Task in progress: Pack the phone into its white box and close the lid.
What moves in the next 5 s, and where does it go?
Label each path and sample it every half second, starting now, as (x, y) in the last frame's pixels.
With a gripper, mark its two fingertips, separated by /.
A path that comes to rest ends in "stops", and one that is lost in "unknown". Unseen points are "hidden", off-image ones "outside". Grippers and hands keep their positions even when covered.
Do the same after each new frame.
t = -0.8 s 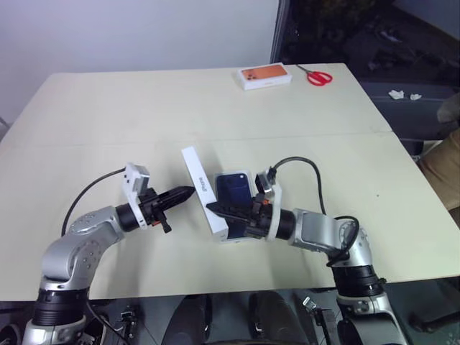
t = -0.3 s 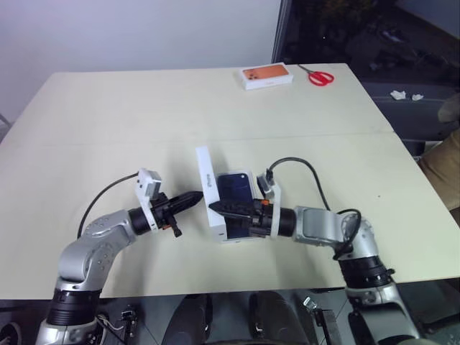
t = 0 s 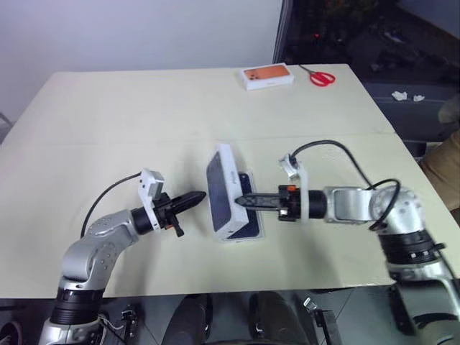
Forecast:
white box lid with blue phone picture: (226, 191) (249, 198) (251, 188) (253, 188) (244, 189) (246, 194) (246, 196) (245, 196) (245, 196) (246, 203) (247, 205)
left gripper: (205, 192)/(206, 194) (204, 190)/(206, 192) (201, 188)/(202, 190) (198, 175)/(199, 177) (219, 178)/(220, 180) (222, 186)/(222, 188) (221, 195)/(221, 197) (217, 186)/(217, 188) (220, 178)/(220, 180) (221, 189)/(223, 191) (226, 185)/(228, 187)
right gripper: (236, 199)/(234, 201) (280, 211)/(275, 228) (293, 206)/(295, 228) (278, 185)/(277, 188) (263, 190)/(263, 193) (266, 201)/(266, 203) (268, 209)/(268, 211) (264, 192)/(264, 194) (262, 179)/(262, 181) (263, 185)/(263, 187) (259, 182)/(259, 184)

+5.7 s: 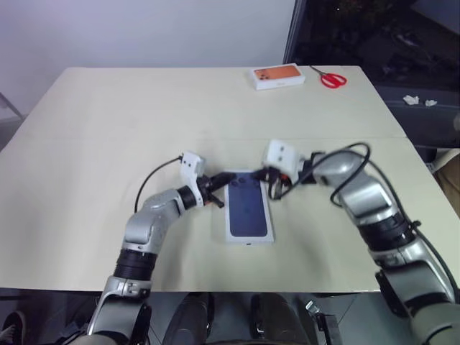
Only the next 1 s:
left gripper: (235, 173)/(236, 175) (199, 179)/(206, 188) (158, 176)/(172, 194)
right gripper: (252, 174)/(252, 176) (266, 177)/(264, 190) (280, 163)/(275, 189)

